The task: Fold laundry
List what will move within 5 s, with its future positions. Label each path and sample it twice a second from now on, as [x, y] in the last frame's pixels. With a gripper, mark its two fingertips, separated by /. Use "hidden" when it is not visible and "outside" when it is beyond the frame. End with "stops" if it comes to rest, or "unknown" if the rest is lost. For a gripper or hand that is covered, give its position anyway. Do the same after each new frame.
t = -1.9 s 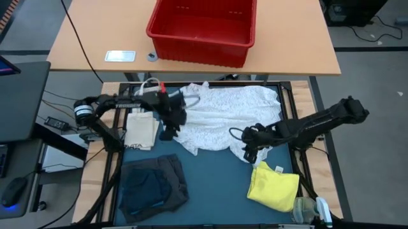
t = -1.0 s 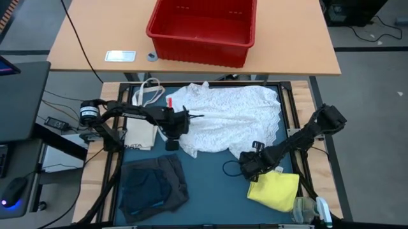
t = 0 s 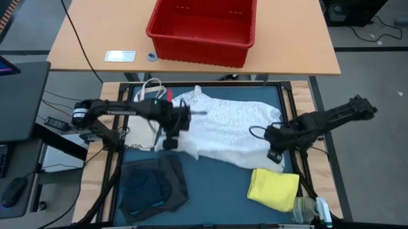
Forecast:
white lace top: [221, 129] [221, 127] [221, 127] [219, 129] [218, 130] [220, 121] [222, 114] stops
robot's left gripper: [178, 135]/[178, 136] [178, 116]/[179, 120] [182, 134]/[182, 141] [167, 144]/[169, 148] [186, 135]/[188, 139] [187, 120]/[189, 123] [182, 122]/[184, 125] [179, 138]/[180, 141] [182, 119]/[183, 124] [179, 115]/[181, 125] [186, 114]/[186, 122]
robot's right gripper: [270, 153]/[270, 153] [263, 140]/[266, 137] [253, 147]/[257, 144] [275, 160]/[277, 158] [255, 153]/[255, 153] [257, 137]/[257, 137] [263, 132]/[263, 132] [254, 133]/[256, 132] [212, 130]/[213, 125] [201, 137]/[203, 131] [204, 122]/[204, 122]

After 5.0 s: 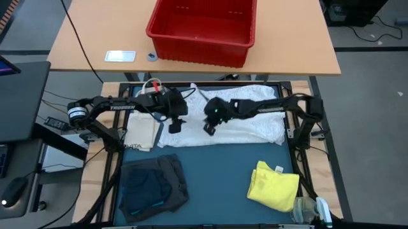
white lace top: [222, 116] [222, 116] [222, 116] [222, 116] [222, 116] [222, 116] [222, 121] [223, 134] stops
robot's left gripper: [186, 114]/[186, 122] [190, 114]/[191, 121] [192, 119]/[192, 121] [183, 117]/[184, 117] [180, 138]/[181, 140] [182, 125]/[184, 131] [171, 137]/[173, 141] [180, 127]/[182, 132] [194, 91]/[196, 95] [194, 95]/[196, 99] [196, 97]/[197, 97]
robot's right gripper: [204, 122]/[204, 122] [209, 111]/[209, 111] [209, 112]/[209, 112] [209, 126]/[209, 126] [209, 137]/[210, 135] [219, 133]/[223, 129] [236, 148]/[238, 145] [235, 147]/[237, 144] [238, 123]/[241, 121] [245, 125]/[248, 123] [251, 112]/[255, 111]

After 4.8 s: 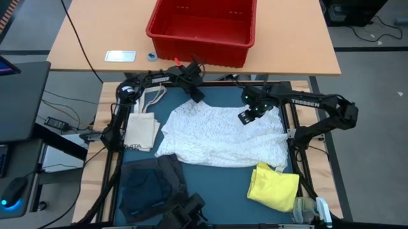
white lace top: [223, 134] [223, 134] [223, 134] [222, 132] [221, 136] [221, 139] [221, 142] stops
robot's left gripper: [196, 95]/[198, 97] [195, 92]/[195, 92] [192, 90]/[192, 90] [183, 79]/[183, 79] [178, 118]/[178, 118] [175, 144]/[175, 144] [174, 143]/[174, 143] [177, 143]/[177, 143] [176, 140]/[176, 140] [177, 135]/[177, 135] [174, 131]/[174, 131]
robot's right gripper: [246, 120]/[250, 118] [257, 109]/[262, 106] [263, 111]/[267, 108] [267, 101]/[267, 101] [268, 130]/[268, 130] [272, 155]/[272, 155] [268, 158]/[269, 156] [215, 137]/[217, 132] [194, 142]/[195, 137] [201, 141]/[201, 141] [200, 143]/[200, 143]

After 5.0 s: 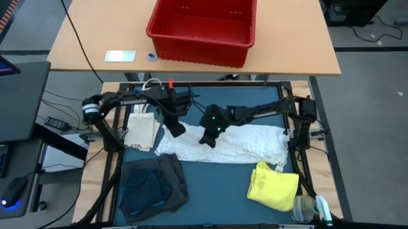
white lace top: [222, 144] [222, 144] [222, 144] [222, 144] [223, 141] [225, 129] [226, 129] [226, 129] [200, 141] stops
robot's left gripper: [174, 131]/[174, 131] [176, 130]/[176, 130] [176, 122]/[179, 126] [183, 132]/[187, 136] [190, 131]/[193, 134] [188, 98]/[192, 101] [190, 101]/[193, 104] [184, 124]/[187, 129] [175, 138]/[178, 143] [189, 158]/[190, 165] [200, 173]/[196, 183]
robot's right gripper: [200, 143]/[200, 143] [202, 135]/[203, 134] [205, 134]/[208, 131] [218, 124]/[221, 121] [243, 140]/[246, 137] [250, 133]/[254, 131] [264, 134]/[268, 131] [249, 157]/[252, 154] [206, 178]/[207, 175] [229, 161]/[229, 156] [240, 179]/[238, 175]

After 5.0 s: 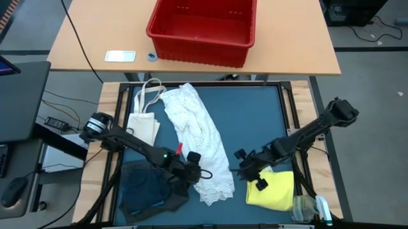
white lace top: [200, 144] [200, 144] [198, 138] [195, 131] [193, 126] stops
robot's left gripper: [200, 173]/[196, 183] [202, 180]/[196, 189] [198, 183]/[198, 184] [196, 163]/[196, 163] [183, 145]/[184, 146] [176, 128]/[181, 133] [180, 128]/[183, 134] [182, 126]/[186, 130] [185, 116]/[188, 121] [192, 150]/[192, 163] [188, 155]/[191, 167]
robot's right gripper: [240, 179]/[238, 175] [235, 180]/[227, 172] [225, 178]/[225, 177] [223, 164]/[223, 163] [209, 136]/[209, 136] [207, 117]/[209, 115] [215, 140]/[214, 136] [205, 130]/[206, 129] [214, 133]/[212, 130] [220, 153]/[217, 147] [219, 160]/[213, 148]

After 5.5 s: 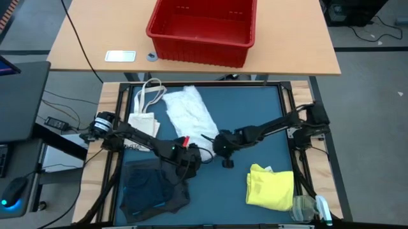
white lace top: [193, 125] [212, 142] [212, 138] [211, 137] [211, 137] [211, 137] [211, 137] [211, 137] [211, 140] [212, 143] [212, 144]
robot's left gripper: [191, 157]/[191, 158] [195, 167]/[195, 168] [197, 135]/[198, 135] [198, 120]/[200, 126] [200, 143]/[198, 153] [202, 152]/[201, 166] [202, 152]/[202, 164] [200, 154]/[199, 166] [200, 162]/[200, 165] [203, 143]/[203, 143] [198, 136]/[198, 137]
robot's right gripper: [216, 154]/[216, 153] [225, 165]/[225, 164] [225, 142]/[225, 141] [225, 130]/[228, 127] [232, 150]/[230, 142] [227, 162]/[225, 151] [223, 163]/[222, 152] [228, 166]/[227, 155] [230, 169]/[230, 168] [233, 148]/[233, 148] [225, 140]/[225, 140]

